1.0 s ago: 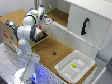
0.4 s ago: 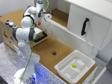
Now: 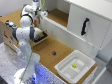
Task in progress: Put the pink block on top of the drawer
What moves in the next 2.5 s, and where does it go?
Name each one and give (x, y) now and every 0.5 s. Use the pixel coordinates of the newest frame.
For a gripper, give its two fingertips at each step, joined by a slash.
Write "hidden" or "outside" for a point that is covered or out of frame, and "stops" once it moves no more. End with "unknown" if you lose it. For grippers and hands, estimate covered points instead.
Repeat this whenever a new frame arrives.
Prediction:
pink block: (35, 21) hidden hidden hidden hidden (30, 19)
gripper: (36, 18)/(34, 20) (32, 15)/(31, 17) (31, 15)/(30, 16) (31, 15)/(30, 16) (31, 15)/(28, 18) (31, 14)/(27, 17)

